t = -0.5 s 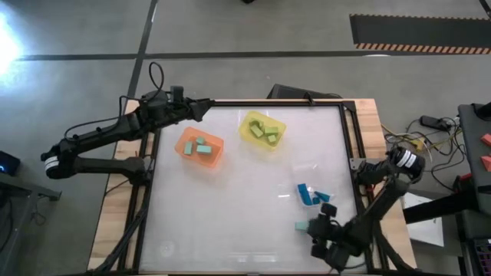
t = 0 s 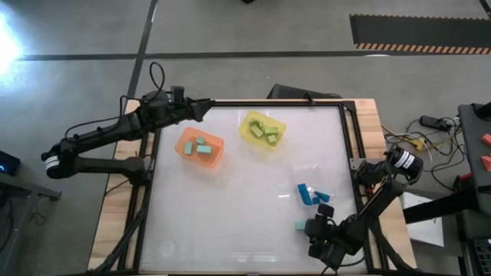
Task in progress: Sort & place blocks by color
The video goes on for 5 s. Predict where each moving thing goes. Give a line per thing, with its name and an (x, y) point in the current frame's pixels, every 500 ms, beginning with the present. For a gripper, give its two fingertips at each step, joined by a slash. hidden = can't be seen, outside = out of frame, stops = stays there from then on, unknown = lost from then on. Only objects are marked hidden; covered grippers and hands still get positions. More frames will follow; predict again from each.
mint green block: (302, 226) (298, 232) (295, 238) (292, 245) (278, 205) (263, 165) (249, 132) (238, 126) (234, 127) (220, 135) (205, 144)
robot's left gripper: (211, 100)/(215, 101) (211, 100)/(215, 101) (211, 100)/(215, 102) (211, 100)/(215, 101) (211, 98)/(215, 100) (214, 90)/(214, 94) (222, 108)/(220, 115) (239, 120)/(240, 127) (244, 120)/(245, 126) (237, 123)/(239, 126) (194, 138)/(199, 140)
robot's right gripper: (306, 234)/(308, 225) (298, 243)/(299, 235) (295, 244)/(298, 235) (295, 250)/(298, 239) (297, 243)/(298, 237) (281, 191)/(283, 185) (247, 136)/(248, 131) (237, 134)/(238, 129) (238, 133)/(238, 129) (242, 133)/(246, 126) (254, 130)/(259, 124)

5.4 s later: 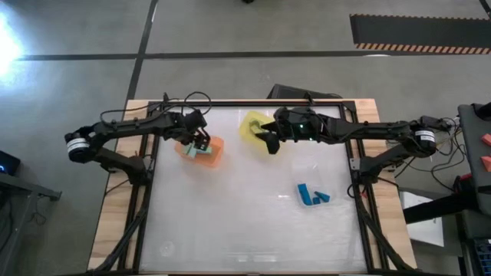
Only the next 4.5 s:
robot's left gripper: (190, 139)/(200, 142) (201, 146)/(204, 156) (192, 137)/(195, 149) (196, 153)/(194, 167) (192, 156)/(189, 170) (194, 158)/(191, 172) (196, 160)/(194, 173) (198, 161)/(196, 175) stops
robot's right gripper: (255, 134)/(260, 127) (273, 137)/(277, 130) (291, 149)/(293, 138) (300, 151)/(301, 139) (308, 151)/(310, 139) stops

